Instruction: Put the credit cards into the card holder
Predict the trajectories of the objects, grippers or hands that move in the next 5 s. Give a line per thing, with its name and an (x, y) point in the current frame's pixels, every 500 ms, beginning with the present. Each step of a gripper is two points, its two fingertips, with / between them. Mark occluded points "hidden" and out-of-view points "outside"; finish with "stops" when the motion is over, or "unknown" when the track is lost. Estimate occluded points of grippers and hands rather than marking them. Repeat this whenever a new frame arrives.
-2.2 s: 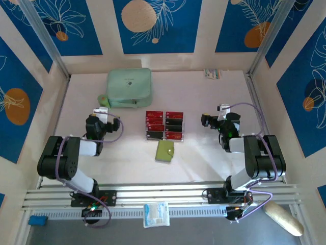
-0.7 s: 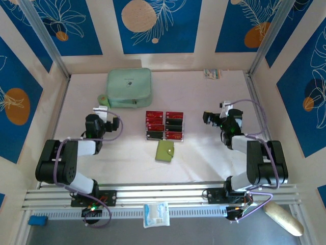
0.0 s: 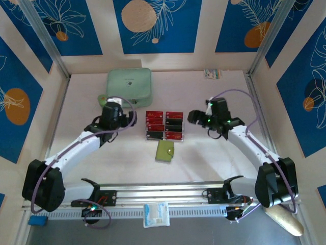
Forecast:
clear stand with red and black cards: (165, 126) (165, 126) (165, 125) (170, 120) (182, 113) (185, 112) stops
robot's left gripper: (113, 115)/(131, 114) (118, 129)/(136, 130) (121, 129)/(138, 130) (127, 125)/(145, 126) (142, 113)/(159, 115) (142, 112)/(158, 115) (134, 110)/(152, 110) (133, 121)/(150, 119) (131, 122)/(149, 120) (130, 124)/(148, 122) (130, 127)/(147, 124)
robot's right gripper: (192, 117)/(205, 121) (184, 140)/(198, 140) (183, 141)/(197, 140) (189, 134)/(203, 135) (199, 128)/(212, 131) (194, 129)/(208, 132) (177, 151)/(185, 154) (173, 158)/(177, 160) (170, 160)/(174, 162) (168, 159)/(172, 161) (169, 157)/(169, 157)

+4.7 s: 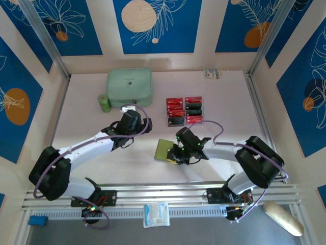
olive green card holder: (164, 151) (163, 145) (161, 134) (159, 125) (155, 116) (154, 115) (154, 115) (155, 115) (156, 115) (151, 117) (149, 121)
robot's left gripper: (130, 125)/(148, 122) (130, 127)/(147, 125) (135, 122)/(148, 115) (147, 122)/(154, 111) (152, 117)/(156, 104) (154, 110)/(154, 101) (154, 109)/(154, 105) (151, 111)/(152, 104) (152, 108)/(152, 107) (147, 111)/(148, 110) (146, 115)/(147, 114)
robot's right gripper: (168, 158)/(171, 160) (168, 153)/(168, 153) (165, 138)/(165, 138) (163, 129)/(163, 130) (158, 121)/(158, 121) (160, 123)/(160, 123) (160, 123)/(161, 123) (162, 123)/(162, 123) (162, 123)/(162, 124) (162, 123)/(169, 126) (152, 121)/(161, 122)

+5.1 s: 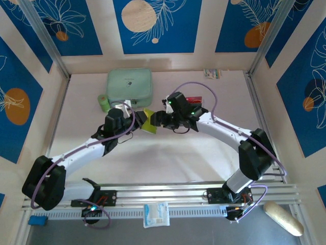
olive green card holder: (149, 121) (146, 124) (147, 125) (150, 113) (152, 110) (153, 108) (153, 107) (153, 106) (153, 106) (154, 109) (154, 116)
robot's left gripper: (146, 115)/(147, 115) (146, 118)/(147, 117) (146, 119)/(147, 118) (146, 107)/(146, 106) (147, 105)/(148, 104) (147, 103)/(148, 102) (147, 102)/(148, 101) (148, 101)/(148, 100) (149, 101)/(149, 100) (149, 101)/(149, 100) (145, 111)/(148, 101)
robot's right gripper: (152, 122)/(161, 124) (153, 125)/(156, 125) (157, 129)/(157, 129) (170, 133)/(171, 133) (162, 110)/(170, 114) (164, 110)/(168, 114) (163, 109)/(166, 113) (160, 108)/(162, 112) (159, 108)/(160, 111) (160, 110)/(160, 111) (162, 119)/(162, 119)

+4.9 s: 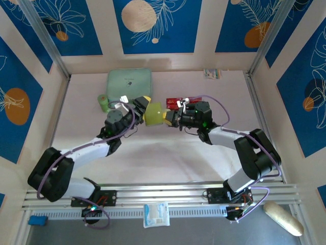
olive green card holder: (154, 114) (155, 126) (156, 139) (158, 138) (160, 138) (161, 140) (163, 141) (160, 142) (161, 142) stops
robot's left gripper: (147, 108)/(149, 99) (136, 119)/(147, 111) (144, 122)/(160, 120) (149, 126)/(167, 126) (148, 128)/(165, 129) (145, 128)/(162, 130) (140, 130)/(158, 133) (129, 136)/(147, 138) (129, 135)/(146, 139) (143, 122)/(161, 124) (150, 128)/(168, 131)
robot's right gripper: (161, 116)/(161, 117) (163, 133)/(163, 133) (163, 139)/(163, 140) (164, 139)/(164, 139) (166, 139)/(166, 139) (168, 141)/(168, 141) stops

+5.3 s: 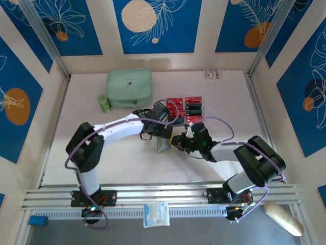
olive green card holder: (163, 141) (163, 141) (161, 142) (158, 143) (160, 143) (162, 142) (161, 143) (159, 143) (157, 144) stops
robot's left gripper: (150, 130)/(167, 134) (144, 129)/(161, 135) (137, 130)/(153, 138) (134, 131)/(148, 141) (139, 129)/(156, 136) (165, 124)/(181, 122) (168, 138)/(182, 132) (153, 141)/(169, 137) (147, 141)/(163, 140) stops
robot's right gripper: (170, 141)/(170, 142) (171, 142)/(171, 143) (172, 143)/(172, 143) (171, 143)/(171, 143) (171, 144)/(171, 144) (170, 144)/(171, 144) (171, 145)/(171, 145) (171, 145)/(171, 145) (173, 142)/(177, 145) (177, 136)/(177, 136) (171, 137)/(171, 137)

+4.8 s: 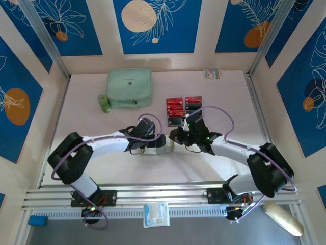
robot's left gripper: (145, 141)/(162, 141) (145, 141)/(161, 141) (143, 141)/(159, 143) (143, 141)/(159, 143) (142, 141)/(159, 143) (142, 141)/(158, 143) (143, 141)/(156, 143) stops
robot's right gripper: (170, 135)/(170, 136) (175, 139)/(175, 139) (177, 143)/(177, 143) (169, 135)/(169, 135) (168, 140)/(168, 140) (165, 141)/(166, 141) (164, 141)/(164, 141) (162, 138)/(166, 140) (159, 137)/(163, 139) (157, 136)/(163, 138) (158, 132)/(164, 135)

